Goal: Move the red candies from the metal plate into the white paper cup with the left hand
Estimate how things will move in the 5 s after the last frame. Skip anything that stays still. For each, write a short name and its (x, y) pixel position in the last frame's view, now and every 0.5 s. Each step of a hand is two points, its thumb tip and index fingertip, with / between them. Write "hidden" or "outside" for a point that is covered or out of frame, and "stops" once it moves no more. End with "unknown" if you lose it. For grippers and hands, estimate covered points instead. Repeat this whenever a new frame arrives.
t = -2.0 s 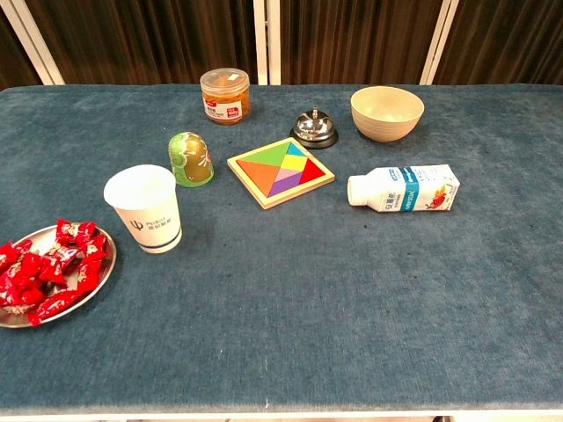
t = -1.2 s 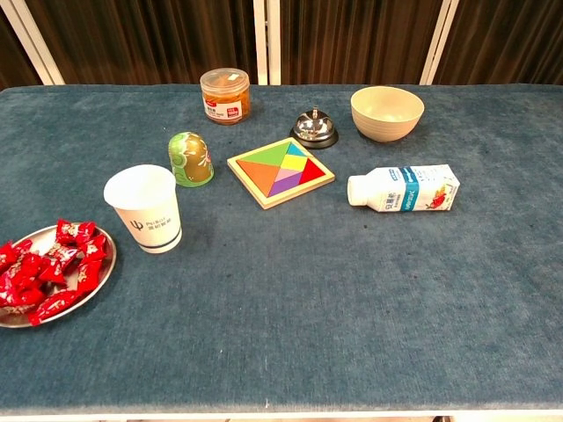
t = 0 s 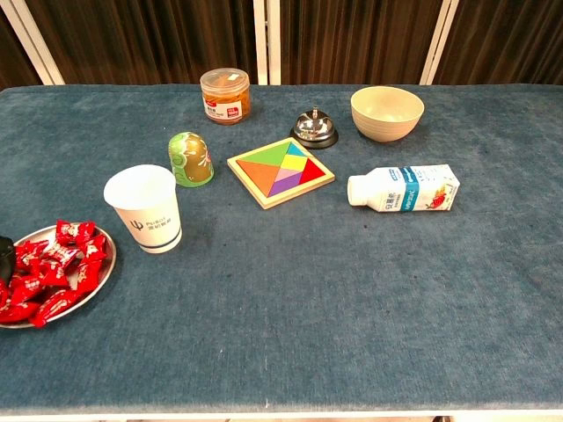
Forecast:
red wrapped candy: (1, 291) (11, 215) (99, 171) (134, 171) hidden hidden hidden hidden hidden hidden hidden
red wrapped candy: (54, 274) (54, 274) (54, 274) (54, 274) (54, 274) (54, 274) (54, 274) (45, 276) (42, 280) (44, 280) (69, 219)
red wrapped candy: (26, 287) (29, 285) (29, 285) (29, 285) (29, 285) (29, 285) (28, 284) (17, 281) (13, 278) (15, 276) (41, 276)
left robot hand: (0, 303)/(4, 281) (16, 216)/(18, 206) (109, 169)/(109, 159) (137, 169)/(136, 156) (65, 162)/(82, 118) (47, 262)/(74, 210) (45, 297)/(69, 252) (30, 297)/(45, 259) (32, 293)/(40, 268) (38, 290)/(41, 270) (64, 228)/(64, 208)

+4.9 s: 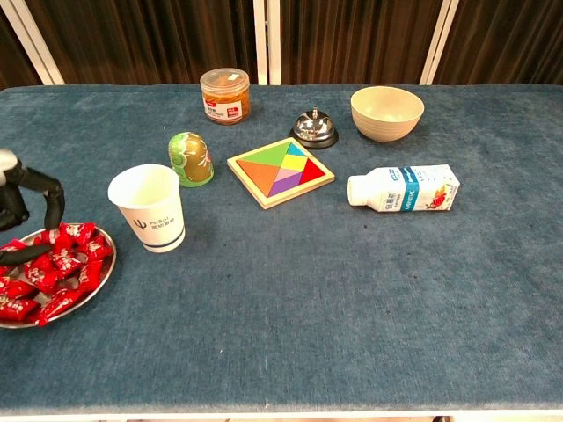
red wrapped candy: (55, 239) (121, 139) (135, 186) (149, 201) (155, 207) stops
red wrapped candy: (41, 276) (41, 276) (41, 276) (41, 276) (41, 277) (35, 276) (18, 275) (24, 215) (95, 159) hidden hidden
red wrapped candy: (37, 253) (37, 253) (37, 253) (37, 253) (37, 253) (34, 252) (25, 251) (31, 256) stops
left robot hand: (51, 248)/(51, 228) (117, 146)/(115, 128) (122, 193)/(128, 163) (58, 211)/(73, 180) (37, 263)/(55, 234) (37, 292)/(52, 267) (30, 283)/(35, 272) (45, 219)/(45, 214) (117, 162)/(115, 156) (141, 172)/(151, 148) (75, 177)/(89, 143)

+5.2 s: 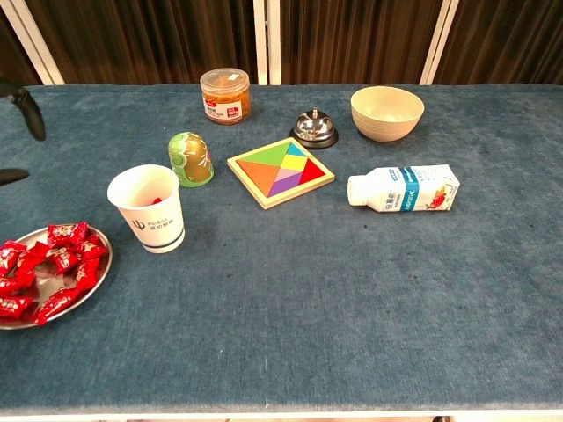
red wrapped candy: (8, 257) (8, 257) (8, 257) (12, 260) (15, 264) (19, 241) (75, 186) (130, 169) (154, 196) (159, 201) (159, 201)
red wrapped candy: (33, 258) (33, 258) (33, 258) (35, 257) (37, 257) (40, 260) (41, 261) (41, 261) (41, 261) (41, 261) (43, 254)
left robot hand: (28, 173)/(40, 139) (0, 264)/(8, 228) (0, 277)/(9, 239) (0, 279)/(15, 246) (11, 279)/(19, 252) (19, 255)/(22, 229) (74, 199)/(77, 173) (90, 173)/(97, 142) (41, 183)/(56, 142) (47, 242)/(66, 209) (45, 266)/(56, 242)

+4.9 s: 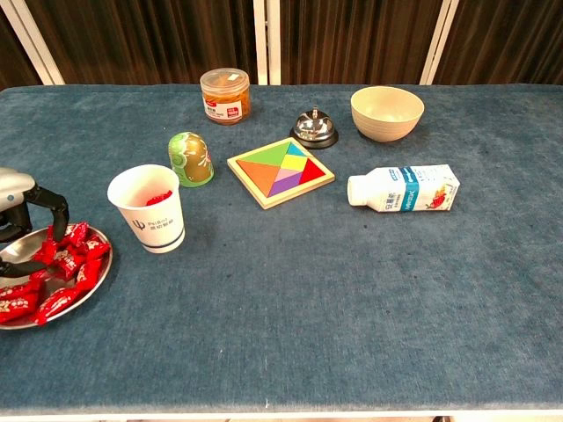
red wrapped candy: (45, 252) (37, 258) (41, 258) (75, 187) (133, 162) (141, 193) (142, 199) stops
red wrapped candy: (15, 306) (15, 306) (15, 306) (15, 306) (15, 306) (15, 306) (15, 306) (15, 304) (12, 296) (16, 287) (17, 262)
left robot hand: (46, 265)/(58, 240) (40, 273)/(50, 248) (41, 271)/(50, 248) (75, 197)/(82, 177) (120, 170)/(128, 146) (54, 192)/(75, 148) (27, 273)/(52, 229) (21, 315)/(43, 270) (9, 311)/(29, 271) (11, 299)/(20, 273) (22, 274)/(30, 250)

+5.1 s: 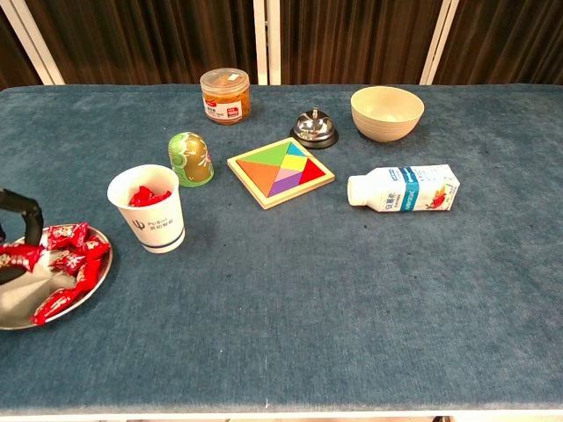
red wrapped candy: (18, 258) (76, 172) (137, 165) (138, 180) (150, 186) stops
red wrapped candy: (55, 304) (55, 304) (55, 304) (55, 304) (55, 304) (55, 304) (55, 304) (53, 298) (52, 292) (53, 288) (48, 249)
left robot hand: (25, 269)/(32, 245) (85, 185)/(90, 160) (147, 178)/(150, 155) (119, 182)/(126, 146) (77, 184)/(96, 137) (39, 247)/(58, 204) (70, 295)/(91, 249) (59, 306)/(78, 262) (52, 304)/(65, 268) (54, 300)/(61, 274) (49, 261)/(53, 238)

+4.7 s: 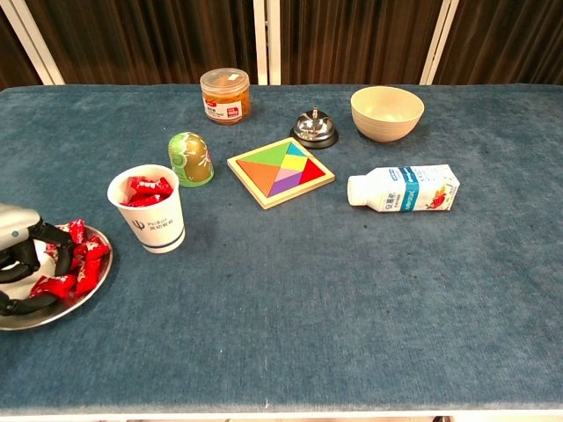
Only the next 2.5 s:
red wrapped candy: (53, 287) (44, 224) (112, 160) (142, 187) stops
left robot hand: (56, 297)/(61, 275) (45, 236)/(48, 213) (114, 172)/(115, 149) (131, 190)/(139, 166) (94, 164)/(107, 125) outside

